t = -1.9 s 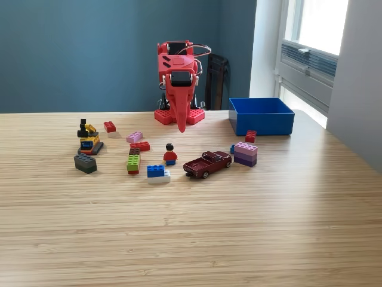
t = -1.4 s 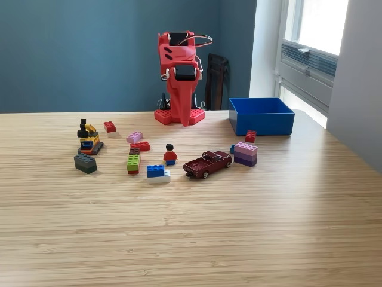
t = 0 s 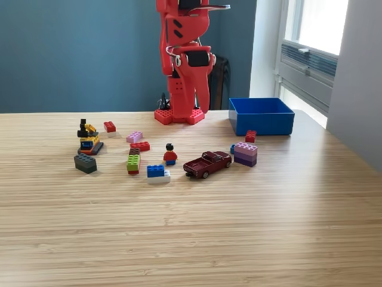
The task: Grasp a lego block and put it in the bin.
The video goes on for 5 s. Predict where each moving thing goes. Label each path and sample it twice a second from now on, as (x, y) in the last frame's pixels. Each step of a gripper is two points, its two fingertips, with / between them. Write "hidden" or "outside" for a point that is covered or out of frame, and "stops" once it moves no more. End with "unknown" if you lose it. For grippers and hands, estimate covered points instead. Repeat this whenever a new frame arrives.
dark red toy pickup truck: (207, 164) (207, 164) (207, 164) (207, 162) (206, 151) (206, 140) (208, 128) (223, 113) (237, 98) (250, 86) (254, 89)
gripper: (193, 113)/(201, 117) (189, 130)/(202, 143) (190, 145)/(205, 162) (203, 160)/(219, 179) (211, 167)/(215, 173) (208, 160)/(211, 167) (209, 126)/(212, 131) (220, 98)/(226, 100) (246, 91)/(255, 93) (246, 88)/(257, 90) (250, 89)/(261, 90)

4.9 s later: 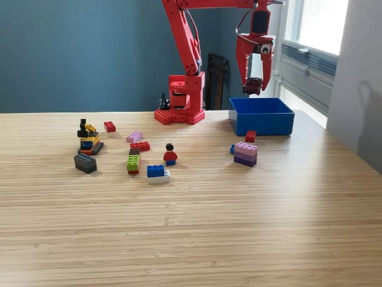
dark red toy pickup truck: (252, 86) (260, 99) (260, 116) hidden hidden hidden hidden hidden hidden hidden hidden
gripper: (249, 89)/(259, 90) (255, 102)/(265, 105) (251, 111)/(263, 117) (267, 98)/(277, 102) (288, 91)/(288, 91) (248, 106)/(248, 106) (221, 112)/(221, 112) (194, 115)/(194, 115) (186, 115)/(186, 115) (214, 114)/(214, 114) (237, 97)/(247, 99)

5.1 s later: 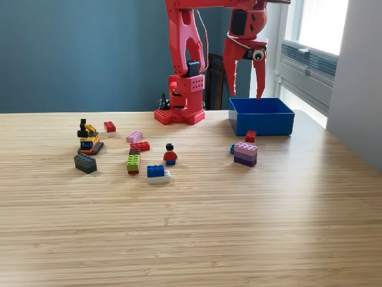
red and white lego block: (251, 138) (251, 138) (251, 138) (251, 138) (251, 138) (250, 138) (247, 138) (255, 135) (266, 124) (263, 111) (255, 109)
gripper: (236, 98)/(253, 101) (235, 105)/(258, 108) (240, 123)/(263, 129) (244, 133)/(264, 140) (243, 135)/(260, 142) (240, 135)/(255, 142) (241, 140)/(246, 142) (248, 140)/(252, 143) (265, 130)/(270, 132) (268, 101)/(273, 103) (259, 88)/(264, 89)

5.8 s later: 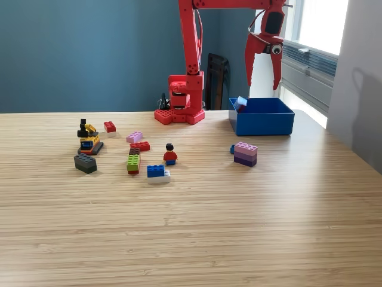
red and white lego block: (241, 105) (240, 113) stops
gripper: (252, 88)/(270, 91) (260, 86)/(261, 86) (252, 95)/(253, 95) (244, 102)/(244, 102) (244, 104)/(244, 104) (213, 118)/(213, 118) (173, 122)/(173, 122) (153, 121)/(153, 121) (149, 131)/(149, 131) (145, 139)/(145, 139) (140, 142)/(145, 149)

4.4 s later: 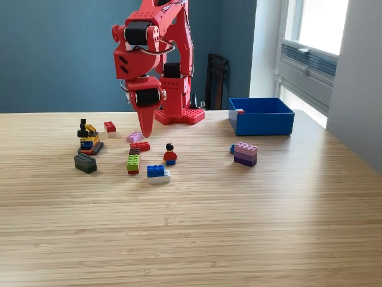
red lego brick: (140, 146) (140, 146) (140, 146) (140, 147) (140, 148) (166, 129) (214, 105) (250, 96) (260, 94) (268, 112) (268, 112)
gripper: (147, 138)/(147, 138) (140, 142)/(142, 146) (143, 144)/(148, 151) (136, 152)/(139, 156) (135, 153)/(136, 155) (159, 133)/(159, 136) (207, 108)/(208, 110) (247, 99)/(250, 101) (255, 92)/(259, 93) (253, 94)/(268, 97) (230, 105)/(230, 105)

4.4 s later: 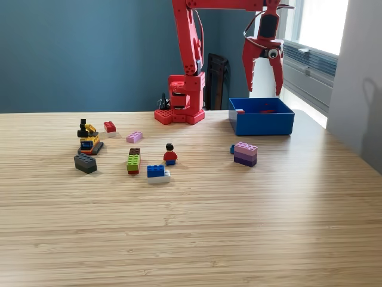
gripper: (254, 93)/(273, 97) (239, 102)/(239, 102) (215, 109)/(215, 109) (206, 112)/(206, 112) (177, 117)/(177, 118) (130, 115)/(130, 115) (113, 113)/(113, 113) (111, 112)/(111, 112) (99, 121)/(99, 121) (117, 126)/(117, 126) (122, 115)/(122, 115)

